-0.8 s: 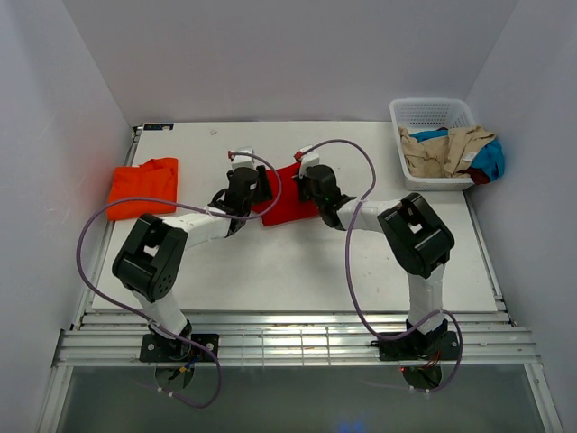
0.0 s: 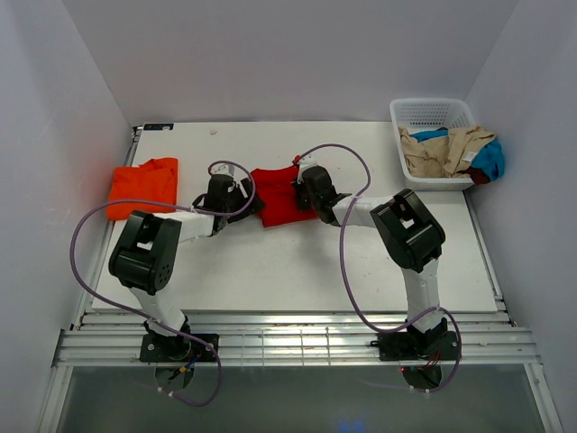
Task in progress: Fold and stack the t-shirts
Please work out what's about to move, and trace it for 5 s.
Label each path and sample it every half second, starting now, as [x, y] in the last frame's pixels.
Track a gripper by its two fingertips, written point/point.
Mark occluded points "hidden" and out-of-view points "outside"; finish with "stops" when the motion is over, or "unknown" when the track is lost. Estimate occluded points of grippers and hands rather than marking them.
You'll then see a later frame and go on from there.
red folded t-shirt: [285, 196] [285, 196] [287, 196] [289, 198] [270, 193] [226, 182] [194, 183] [167, 176] [153, 168] [157, 179] [152, 181]
robot's left gripper: [246, 212]/[265, 204] [259, 206]/[275, 198] [275, 200]/[290, 192] [283, 199]/[286, 197] [260, 188]/[263, 188] [209, 177]/[213, 177] [175, 165]/[180, 165] [154, 161]/[159, 160] [135, 156]/[140, 155] [133, 175]/[138, 174] [97, 170]/[122, 159]
robot's right gripper: [296, 198]/[297, 197] [296, 198]/[297, 198] [296, 200]/[297, 200] [295, 204]/[296, 204] [311, 209]/[319, 206] [332, 223]/[340, 220] [332, 231]/[340, 227] [331, 232]/[339, 228] [331, 232]/[339, 229] [332, 232]/[340, 229] [333, 236]/[341, 233]

